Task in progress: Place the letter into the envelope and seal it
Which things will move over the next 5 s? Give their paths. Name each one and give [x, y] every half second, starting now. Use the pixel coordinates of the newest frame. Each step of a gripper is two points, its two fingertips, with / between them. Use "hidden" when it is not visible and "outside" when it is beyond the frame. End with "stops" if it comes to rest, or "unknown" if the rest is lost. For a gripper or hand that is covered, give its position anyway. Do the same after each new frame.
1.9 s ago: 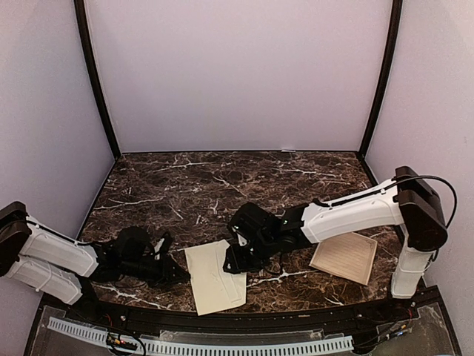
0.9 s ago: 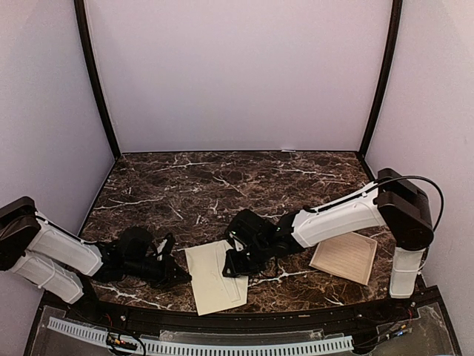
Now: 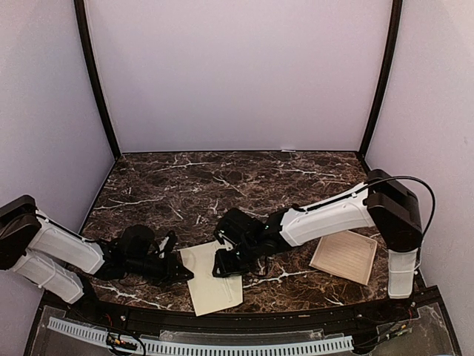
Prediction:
cream envelope: [212, 277] [213, 278] [214, 278] [215, 278] [216, 277] [215, 278] [210, 273] [205, 266] stops
robot's left gripper: [193, 276]/[193, 275] [186, 273]/[190, 270] [184, 279]/[191, 275] [190, 279]/[195, 276] [192, 278]/[196, 276] [193, 277]/[197, 275] [195, 270]/[200, 267] [186, 240]/[196, 235] [172, 210]/[185, 204] [166, 216]/[178, 208] [156, 215]/[168, 208]
robot's right gripper: [214, 274]/[225, 273] [220, 270]/[234, 267] [221, 272]/[234, 270] [217, 275]/[228, 273] [215, 275]/[225, 273] [212, 276]/[222, 274] [208, 270]/[224, 266] [245, 246]/[271, 239] [308, 277]/[334, 267] [315, 278]/[334, 270] [317, 265]/[318, 265]

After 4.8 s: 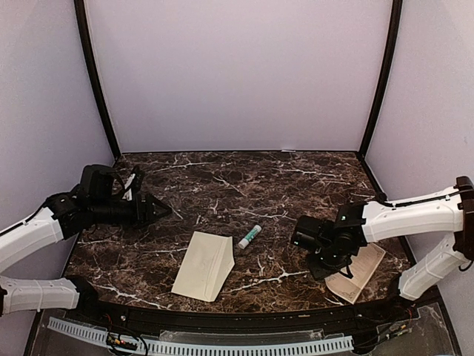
letter paper with ornate border: [350, 266] [325, 250] [298, 245] [271, 239] [245, 234] [248, 238] [247, 235] [245, 231] [244, 227] [245, 223] [243, 227]
robot's left gripper: [158, 217]/[171, 210] [154, 210]/[165, 204] [192, 214]/[200, 211] [222, 227]/[229, 226] [228, 227]/[232, 226] [228, 228]/[229, 228] [223, 225]/[224, 225] [214, 222]/[214, 222] [214, 218]/[214, 218] [213, 213]/[213, 213] [210, 214]/[211, 214]
robot's right gripper: [321, 270]/[322, 269] [302, 252]/[302, 252] [266, 229]/[266, 229] [244, 216]/[244, 216] [239, 220]/[239, 220] [241, 221]/[242, 221] [251, 215]/[263, 214] [281, 213]/[298, 214] [269, 221]/[281, 222] [264, 222]/[268, 223] [263, 225]/[263, 225]

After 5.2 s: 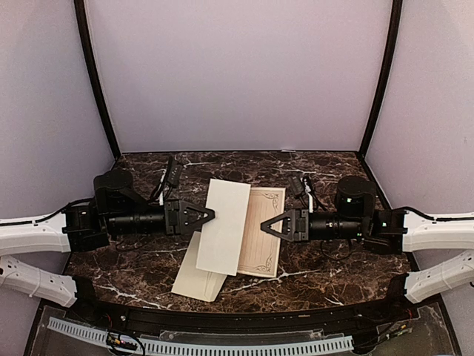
letter paper with ornate border: [242, 229] [242, 230] [238, 227] [234, 224] [235, 226] [232, 227] [228, 226] [231, 228] [235, 226] stops
robot's left gripper: [211, 215]/[214, 215] [217, 222]/[219, 222] [215, 221]/[215, 221] [209, 218]/[209, 218] [214, 218]/[214, 218] [218, 219]/[218, 219] [223, 219]/[223, 219] [225, 220]/[224, 220] [210, 207]/[208, 208] [226, 226]/[227, 226] [227, 226]/[227, 226]
robot's right gripper: [262, 227]/[262, 227] [261, 225]/[261, 225] [263, 219]/[269, 220] [292, 193]/[305, 203] [265, 223]/[277, 226] [255, 224]/[257, 222] [243, 227]/[244, 225] [240, 222]/[240, 222] [245, 221]/[245, 221] [245, 219]/[245, 219] [250, 207]/[251, 207]

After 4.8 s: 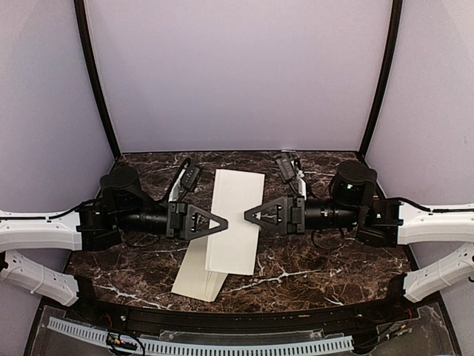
letter paper with ornate border: [235, 222] [237, 226] [243, 218] [244, 204] [238, 192] [235, 183] [234, 181] [231, 183] [233, 220] [241, 248] [249, 258]
robot's left gripper: [227, 225]/[227, 225] [228, 231]/[228, 231] [231, 236]/[230, 236] [231, 242]/[231, 242] [224, 220]/[224, 220] [226, 218]/[226, 218] [226, 215]/[226, 215] [225, 215]/[225, 215] [212, 247]/[212, 247] [216, 277]/[216, 278] [222, 283]/[222, 284]
robot's right gripper: [245, 216]/[247, 215] [254, 187]/[254, 187] [260, 176]/[260, 176] [268, 170]/[268, 170] [255, 202]/[257, 203] [244, 219]/[244, 219] [245, 226]/[246, 226] [246, 228]/[247, 228] [281, 196]/[291, 195] [275, 222]/[281, 213] [266, 235]/[267, 232]

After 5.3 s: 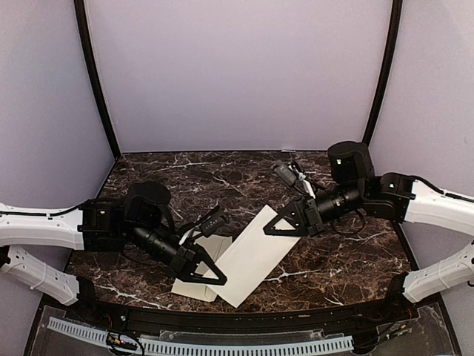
letter paper with ornate border: [251, 256] [254, 215] [248, 183] [245, 178] [241, 202] [242, 243] [247, 266] [251, 268] [252, 264] [245, 266] [236, 269]
robot's left gripper: [225, 281]/[225, 282] [211, 228]/[216, 236] [219, 206]/[223, 207] [218, 193]/[217, 192] [214, 208]/[215, 208] [216, 249]/[216, 249] [221, 265]/[221, 266] [224, 265]/[224, 266] [206, 240]/[216, 246] [179, 241]/[192, 237] [177, 259]/[190, 255]
robot's right gripper: [265, 231]/[265, 231] [283, 196]/[283, 196] [272, 170]/[272, 170] [274, 165]/[274, 165] [278, 179]/[284, 181] [269, 205]/[284, 199] [252, 245]/[256, 236] [245, 259]/[245, 258] [251, 251]/[251, 250] [243, 250]/[243, 250] [236, 257]/[236, 257]

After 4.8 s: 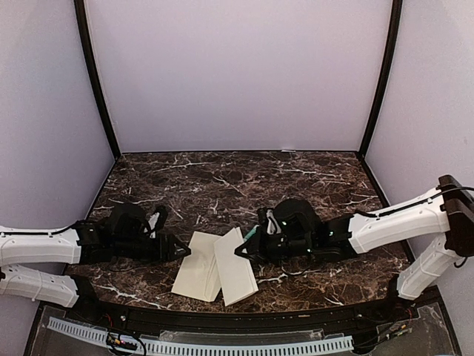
letter paper with ornate border: [236, 267] [234, 274] [233, 276] [233, 277] [233, 277] [231, 278] [230, 278] [229, 273] [227, 265] [226, 262] [224, 262]
robot's left gripper: [177, 255]/[190, 251] [177, 260]/[190, 257] [177, 266]/[189, 263] [177, 268]/[189, 265] [181, 268]/[192, 265] [183, 268]/[191, 266] [185, 272]/[187, 272] stops
robot's right gripper: [236, 252]/[236, 252] [235, 261]/[235, 261] [234, 262]/[234, 262] [236, 265]/[236, 265] [236, 265]/[236, 265] [237, 268]/[238, 268] [234, 267]/[235, 267] [235, 262]/[236, 262] [231, 249]/[231, 249] stops

